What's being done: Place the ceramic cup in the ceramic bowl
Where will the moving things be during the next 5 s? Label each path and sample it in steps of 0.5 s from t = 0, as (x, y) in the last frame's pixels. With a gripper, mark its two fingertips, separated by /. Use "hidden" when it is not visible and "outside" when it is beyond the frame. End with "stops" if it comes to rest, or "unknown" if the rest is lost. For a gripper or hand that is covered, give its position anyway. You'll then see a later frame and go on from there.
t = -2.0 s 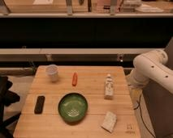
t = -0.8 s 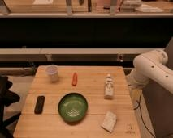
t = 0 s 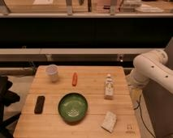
robot's right gripper: (134, 100)/(129, 80) (125, 95)/(119, 76) (122, 93)/(116, 75) (114, 89)/(106, 71) (109, 86)/(101, 69) (102, 83)/(93, 67) (95, 81)/(85, 66) (91, 79)/(79, 65) (85, 78)/(74, 64) (81, 76)/(69, 63) (78, 75)/(65, 62)

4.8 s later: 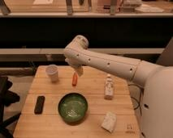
robot's right gripper: (80, 75)/(67, 62) (75, 75)/(62, 62) (71, 75)/(58, 63) (69, 75)/(56, 63) (68, 75)/(54, 65) (67, 76)/(53, 66) (66, 77)/(53, 67) (65, 78)/(51, 69) (65, 78)/(51, 69) stops

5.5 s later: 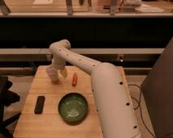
robot's right gripper: (65, 79)/(52, 71) (65, 79)/(52, 71) (66, 80)/(52, 72) (66, 80)/(52, 72) (66, 80)/(52, 73) (66, 80)/(52, 73) (63, 79)/(55, 76) (60, 78)/(59, 77) (60, 76)/(59, 75) (61, 76)/(59, 75) (62, 77)/(61, 76)

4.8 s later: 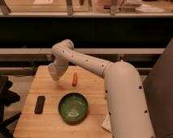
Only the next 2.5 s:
translucent white cup: (54, 72) (55, 74) (58, 76) (60, 79) (62, 83) (63, 86)
robot's right gripper: (61, 76)/(60, 76) (63, 78)/(61, 78) (65, 82)/(63, 81) (67, 84)/(65, 84) (69, 88)/(68, 88) (71, 93)/(69, 92)

